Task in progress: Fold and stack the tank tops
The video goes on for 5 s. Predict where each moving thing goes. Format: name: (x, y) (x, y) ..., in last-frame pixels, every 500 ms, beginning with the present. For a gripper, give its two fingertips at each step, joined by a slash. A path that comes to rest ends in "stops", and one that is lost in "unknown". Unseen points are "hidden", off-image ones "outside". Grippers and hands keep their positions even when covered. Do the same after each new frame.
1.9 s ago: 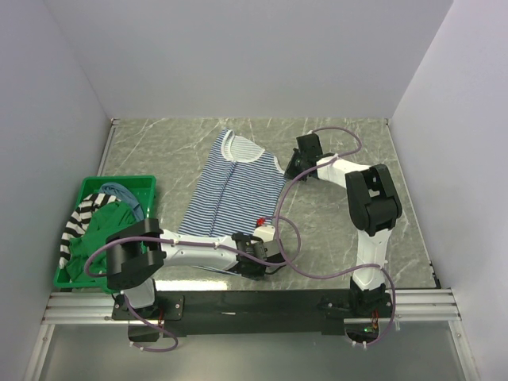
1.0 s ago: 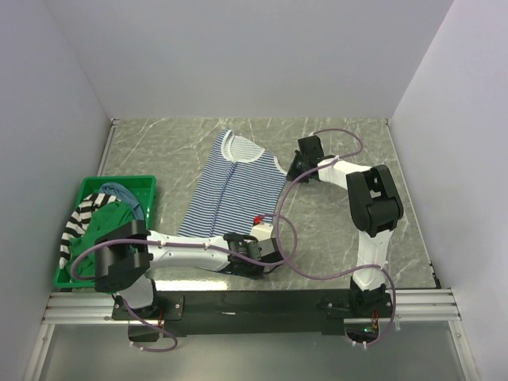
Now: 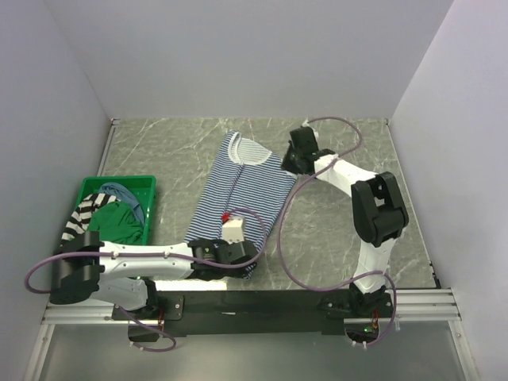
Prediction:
robot's left gripper: (244, 265)/(244, 265) (236, 264)/(236, 264) (236, 264)/(236, 264) (236, 264)/(236, 264) (236, 264)/(236, 264) (234, 264)/(234, 264) (233, 264)/(233, 264) (232, 264)/(232, 264) (232, 264)/(232, 264) (231, 261)/(231, 261) (219, 266)/(219, 266)
robot's right gripper: (283, 167)/(283, 167) (286, 177)/(291, 178) (291, 183)/(299, 186) (291, 181)/(298, 185) (289, 176)/(296, 180) (287, 176)/(295, 182) (287, 176)/(294, 181) (287, 177)/(294, 181) (292, 180)/(292, 180) (287, 171)/(287, 171) (267, 168)/(267, 168)

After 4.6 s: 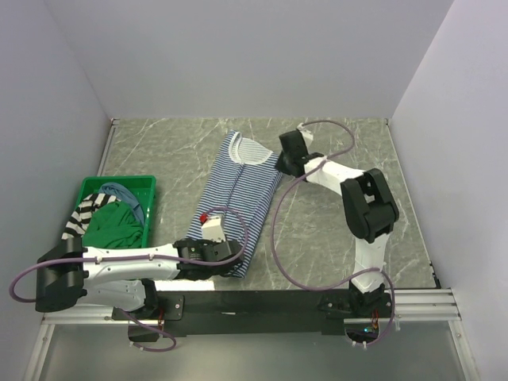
blue and white striped tank top: (233, 206) (230, 206) (229, 206) (228, 206) (227, 206) (227, 206) (227, 206) (228, 206) (228, 206) (227, 211) (227, 215)
robot's left gripper: (228, 262)/(228, 262) (217, 266)/(217, 266) (210, 267)/(210, 267) (204, 266)/(204, 266) (201, 267)/(202, 266) (208, 255)/(216, 252) (220, 245)/(226, 243) (221, 254)/(227, 253) (223, 255)/(229, 254) (224, 261)/(230, 260) (225, 264)/(230, 264)
robot's right gripper: (280, 166)/(280, 166) (262, 166)/(262, 166) (254, 165)/(254, 165) (250, 164)/(250, 164) (245, 166)/(246, 166) (241, 155)/(250, 157) (273, 153)/(280, 156) (269, 164)/(275, 166) (267, 157)/(272, 158) (274, 159)/(274, 159) (273, 146)/(274, 146)

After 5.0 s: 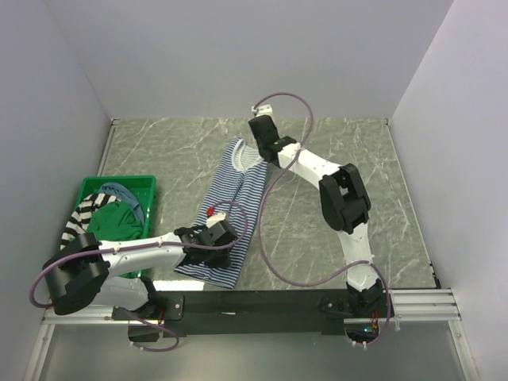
robot's right gripper: (271, 146)/(273, 145) (271, 144)/(281, 142) (273, 151)/(282, 152) (277, 146)/(286, 154) (271, 140)/(279, 152) (268, 144)/(274, 156) (271, 151)/(271, 151) (275, 148)/(275, 148) (274, 145)/(274, 145) (265, 142)/(270, 141) (275, 146)/(286, 146)

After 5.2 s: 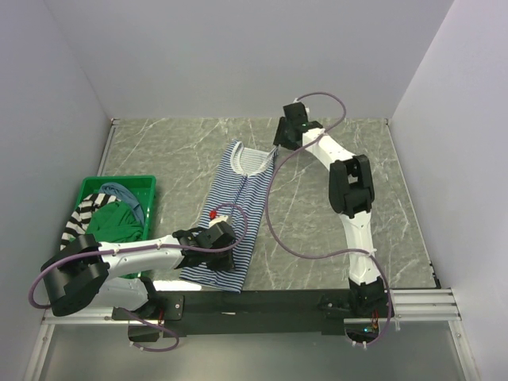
robot's right gripper: (277, 145)/(287, 148) (271, 139)/(279, 146) (273, 152)/(277, 156) (277, 153)/(277, 153) (280, 148)/(290, 150) (257, 149)/(265, 149) (250, 172)/(255, 172) (252, 180)/(256, 179) (254, 179)/(254, 179) (253, 173)/(253, 173) (248, 175)/(248, 175)

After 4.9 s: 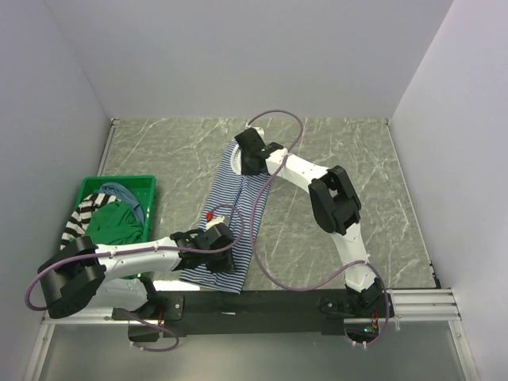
blue and white striped tank top: (231, 218) (229, 218) (229, 219) (233, 213) (245, 193) (252, 187) (253, 187) (256, 190) (260, 196) stops
robot's left gripper: (230, 269)/(235, 269) (224, 270)/(231, 269) (210, 241)/(218, 239) (200, 228)/(208, 225) (206, 226)/(214, 223) (199, 218)/(209, 214) (191, 229)/(206, 223) (202, 225)/(205, 224) (225, 251)/(228, 250) (218, 257)/(228, 253) (222, 256)/(230, 252)
robot's right gripper: (248, 173)/(248, 173) (244, 175)/(252, 174) (242, 180)/(251, 180) (245, 177)/(249, 177) (264, 156)/(273, 156) (264, 139)/(279, 138) (260, 196)/(276, 196) (266, 235)/(280, 238) (279, 242)/(293, 246) (282, 254)/(293, 258) (276, 255)/(284, 258)

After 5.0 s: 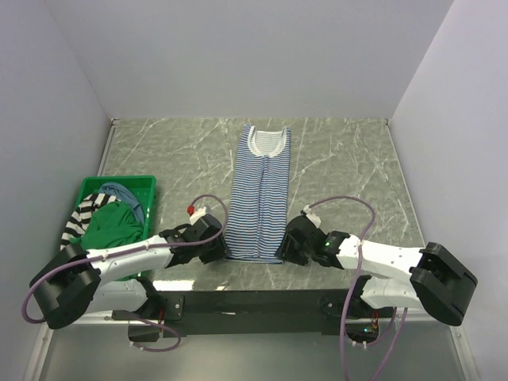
blue and white striped tank top: (260, 196) (258, 200) (255, 207) (254, 196) (254, 184) stops
robot's left gripper: (221, 256)/(230, 253) (229, 254)/(229, 254) (227, 275)/(227, 275) (229, 233)/(229, 233) (232, 189)/(232, 189) (231, 179)/(237, 175) (224, 176)/(233, 171) (230, 216)/(238, 212) (220, 212)/(234, 205) (221, 227)/(232, 219) (225, 223)/(231, 219)
robot's right gripper: (276, 255)/(285, 258) (279, 259)/(279, 259) (285, 273)/(285, 273) (277, 233)/(277, 233) (270, 181)/(270, 181) (273, 175)/(278, 178) (275, 183)/(283, 187) (274, 212)/(279, 214) (276, 217)/(284, 220) (277, 225)/(285, 229) (276, 222)/(279, 224)

